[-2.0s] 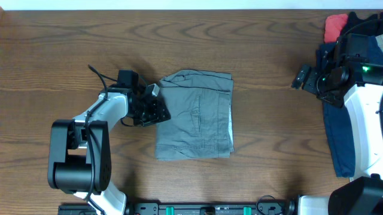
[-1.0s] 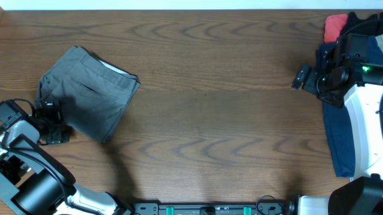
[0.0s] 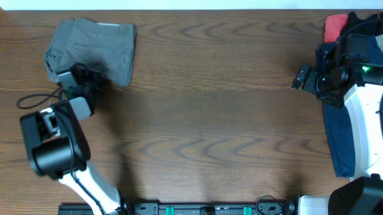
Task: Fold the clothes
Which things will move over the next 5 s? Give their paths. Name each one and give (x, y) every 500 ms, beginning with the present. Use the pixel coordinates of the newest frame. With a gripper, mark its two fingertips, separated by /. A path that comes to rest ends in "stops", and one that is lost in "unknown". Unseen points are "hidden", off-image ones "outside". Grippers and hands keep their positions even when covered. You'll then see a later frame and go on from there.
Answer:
folded grey shorts: (91, 52) (90, 44) (90, 40) stops
robot's left gripper: (100, 70)/(100, 70) (102, 63)/(103, 62) (102, 61)/(104, 47) (100, 83)/(100, 59) (100, 108)/(111, 86) (103, 134)/(124, 117) (102, 134)/(124, 117) (108, 133)/(132, 120) (116, 135)/(146, 135) (111, 128)/(142, 130) (114, 118)/(145, 123)

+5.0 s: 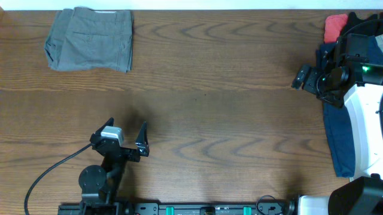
robot's left gripper: (114, 118)/(145, 123) (116, 118)/(147, 125) (108, 119)/(140, 122) (102, 120)/(134, 121) stops
robot's right gripper: (294, 82)/(324, 95) (294, 82)/(324, 95) (294, 82)/(324, 95) (294, 82)/(324, 95) (294, 82)/(324, 95) (294, 82)/(324, 95) (310, 76)/(344, 90) (320, 102)/(359, 113) (294, 125)/(329, 127) (280, 121)/(312, 118) (276, 117)/(308, 113)

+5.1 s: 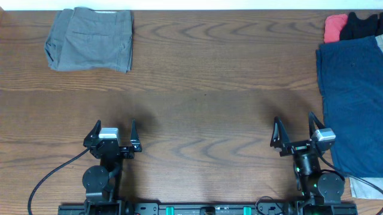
robot's right gripper: (277, 117)/(309, 113) (279, 119)/(309, 119) (279, 120)/(312, 118) stops

